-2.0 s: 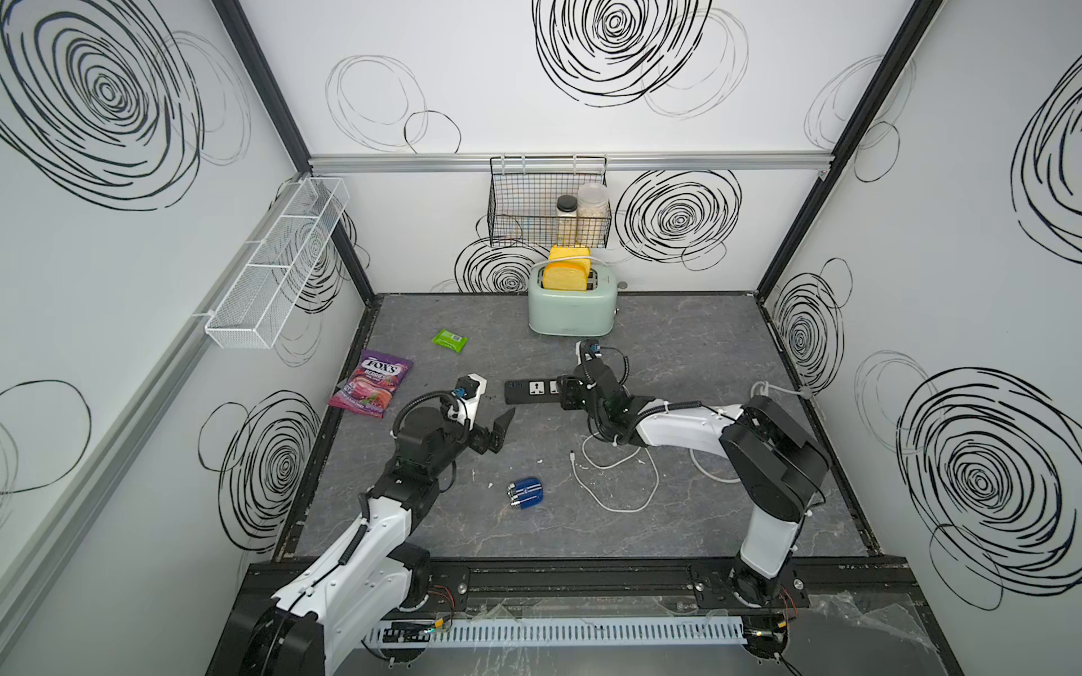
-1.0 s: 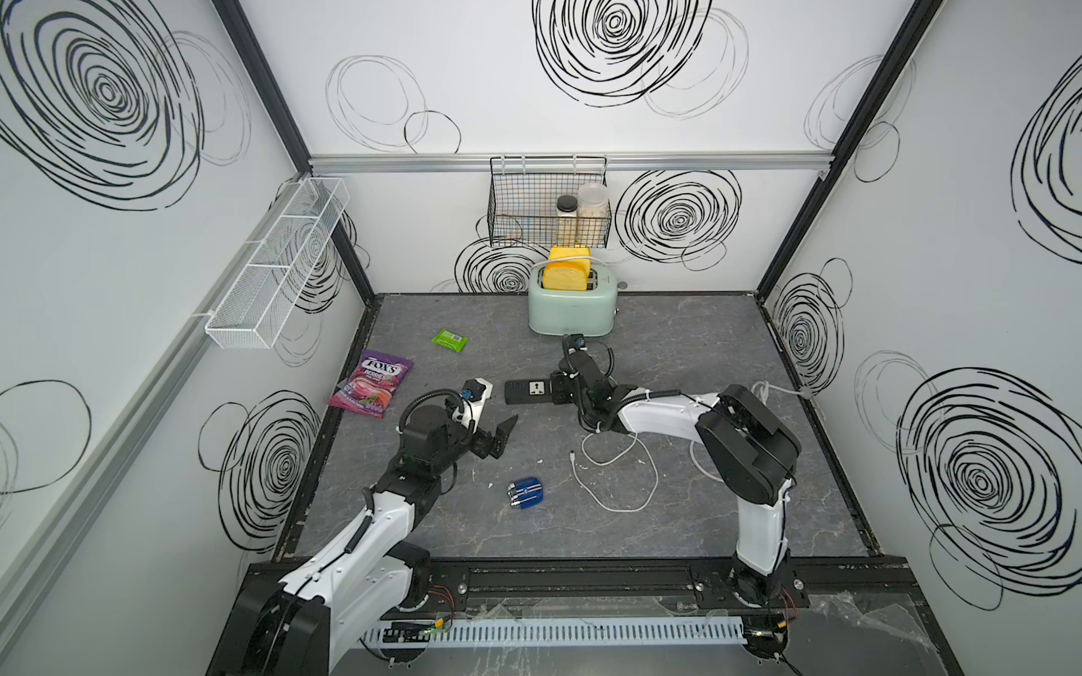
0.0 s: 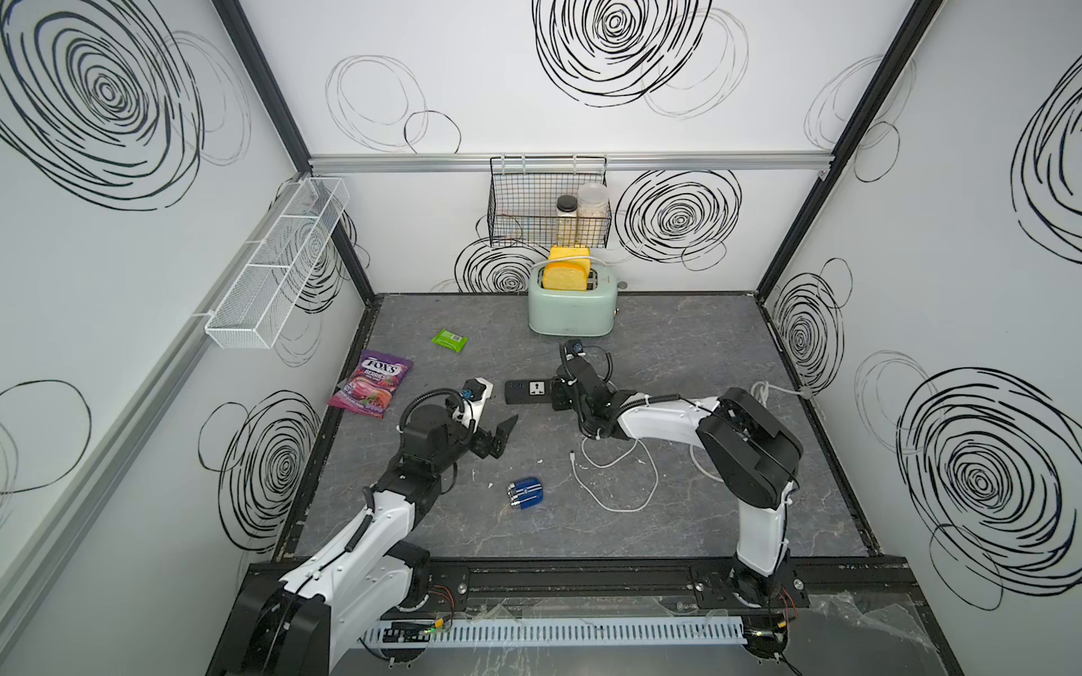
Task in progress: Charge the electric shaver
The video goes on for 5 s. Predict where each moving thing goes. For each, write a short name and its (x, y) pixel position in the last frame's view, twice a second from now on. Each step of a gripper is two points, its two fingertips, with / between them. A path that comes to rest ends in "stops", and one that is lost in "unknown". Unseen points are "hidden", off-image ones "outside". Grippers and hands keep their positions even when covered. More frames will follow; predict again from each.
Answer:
white charging cable: (614, 465) (614, 465) (614, 465) (614, 465) (614, 465) (614, 465) (614, 465) (614, 460) (608, 442) (605, 431) (605, 429)
robot's left gripper: (481, 396)/(516, 417) (481, 396)/(516, 417) (479, 395)/(514, 416) (478, 394)/(513, 415) (478, 394)/(513, 415) (478, 386)/(513, 408) (479, 388)/(514, 412) (481, 393)/(516, 417) (518, 404)/(541, 431) (565, 421)/(573, 448) (569, 429)/(575, 445)
robot's right gripper: (554, 381)/(570, 379) (552, 385)/(568, 383) (551, 386)/(566, 384) (548, 389)/(574, 386) (541, 407)/(577, 399) (558, 452)/(581, 437) (571, 479)/(585, 468) (577, 476)/(577, 476) (593, 455)/(593, 454) (600, 447)/(601, 446) (597, 442)/(597, 440)

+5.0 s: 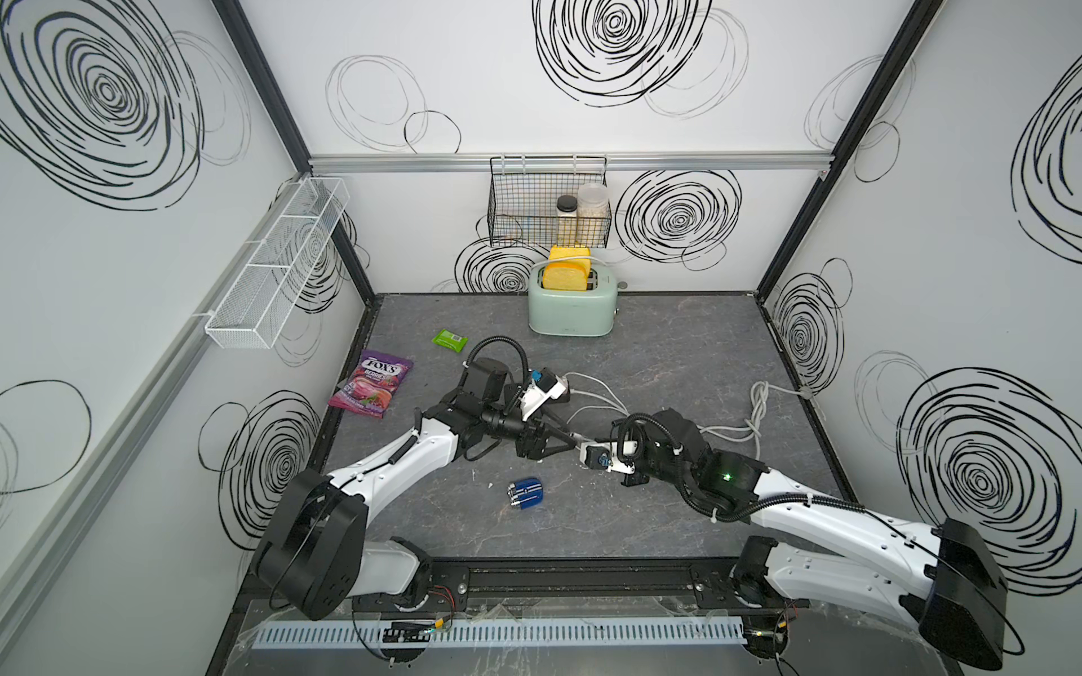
robot's left gripper: (569, 429)/(575, 446) (574, 433)/(577, 441) (576, 436)/(577, 437) (571, 420)/(572, 421) (572, 422)/(572, 423) (572, 423)/(572, 424) (572, 424)/(572, 425) (572, 424)/(572, 425) (572, 425)/(572, 426) (572, 424)/(572, 425) (531, 391)/(550, 430)
robot's right gripper: (597, 441)/(597, 440) (596, 443)/(596, 442) (596, 443)/(596, 441) (592, 436)/(600, 418) (581, 431)/(586, 419) (577, 427)/(580, 420) (577, 426)/(578, 421) (576, 426)/(577, 424) (575, 428)/(577, 423) (577, 428)/(578, 426) (592, 410)/(593, 408)

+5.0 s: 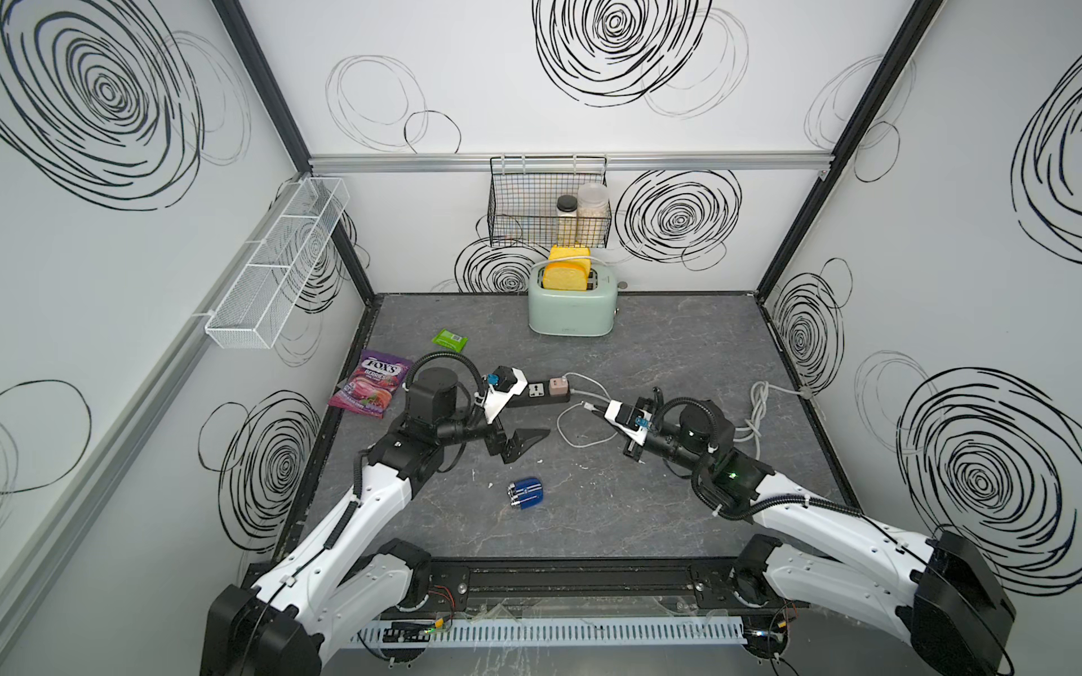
blue electric shaver: (526, 492) (526, 492) (526, 492) (526, 492) (532, 488) (553, 473) hidden (573, 487) (573, 485) (573, 485) (571, 472)
robot's left gripper: (528, 391)/(548, 431) (532, 451)/(540, 499) (525, 468)/(532, 515) (524, 471)/(530, 512) (528, 476)/(532, 503) (553, 460)/(560, 486) (567, 464)/(579, 490) stops
robot's right gripper: (594, 410)/(594, 408) (619, 404)/(620, 403) (623, 400)/(624, 398) (630, 394)/(631, 393) (633, 393)/(634, 391) (638, 390)/(639, 388) stops

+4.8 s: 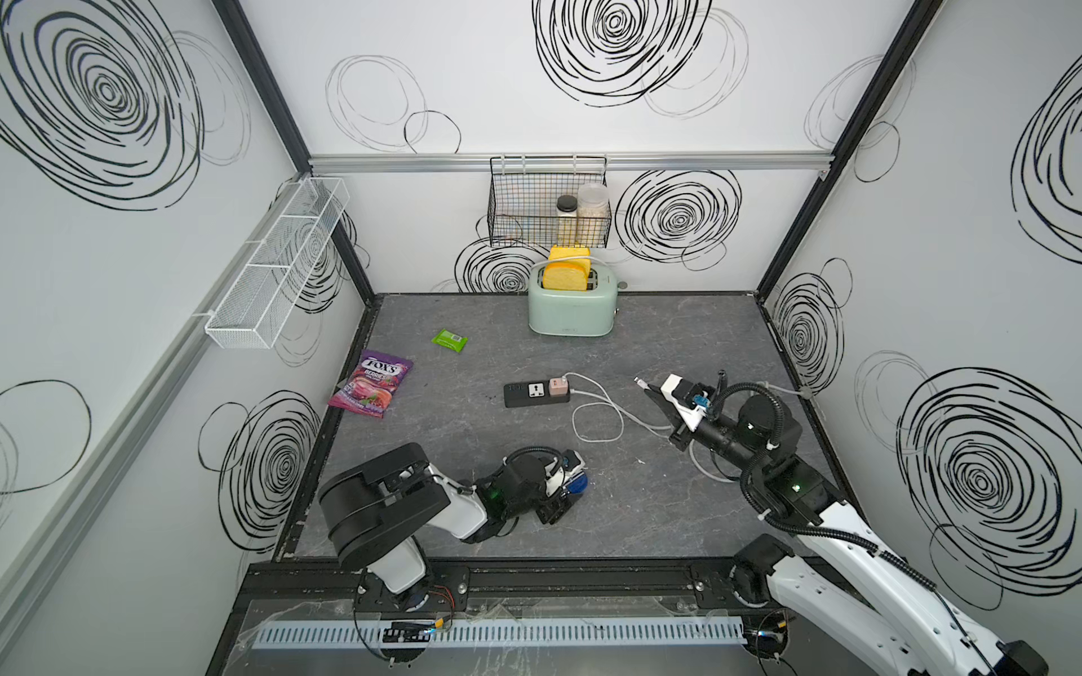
blue electric shaver: (573, 485) (569, 458) (565, 434) (560, 436) (564, 442) stops
robot's left gripper: (564, 470)/(581, 496) (568, 471)/(582, 494) (563, 410)/(577, 433) (564, 423)/(567, 453) (568, 427)/(568, 458) stops
robot's right gripper: (646, 389)/(647, 388) (646, 389)/(647, 388) (636, 397)/(637, 396) (609, 436)/(609, 434) (604, 446)/(605, 444) (599, 442)/(599, 440) (597, 442)/(598, 440) stops

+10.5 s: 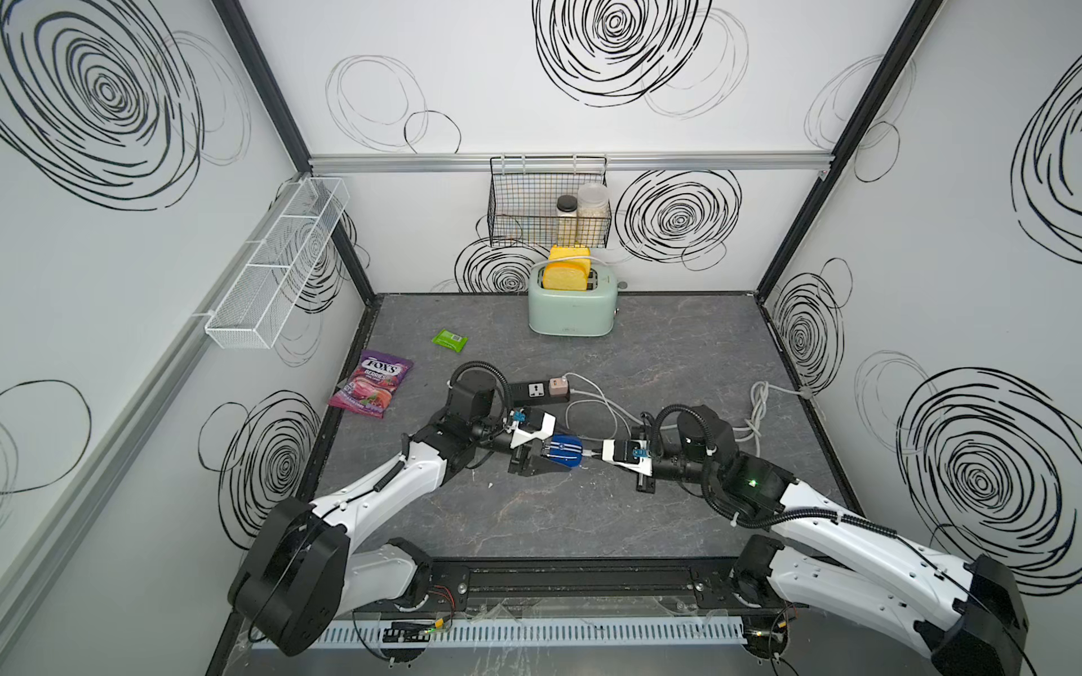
blue electric shaver: (563, 450) (565, 449) (566, 448) (563, 451) (560, 454) (557, 451) (559, 470) (560, 479) stops
robot's left gripper: (576, 438)/(571, 469) (576, 436)/(571, 467) (578, 435)/(573, 466) (577, 439)/(571, 471) (576, 444)/(570, 474) (569, 438)/(567, 467) (566, 457)/(570, 483) (560, 464)/(569, 488) (561, 444)/(577, 484) (446, 371)/(487, 382) (428, 384)/(469, 387)
robot's right gripper: (592, 456)/(593, 454) (589, 458)/(589, 456) (589, 457)/(590, 455) (590, 459)/(590, 457) (589, 460)/(589, 458) (591, 472)/(594, 437) (610, 442)/(626, 394) (623, 434)/(646, 384) (638, 413)/(669, 369) (700, 382)/(746, 383) (709, 389)/(753, 396)

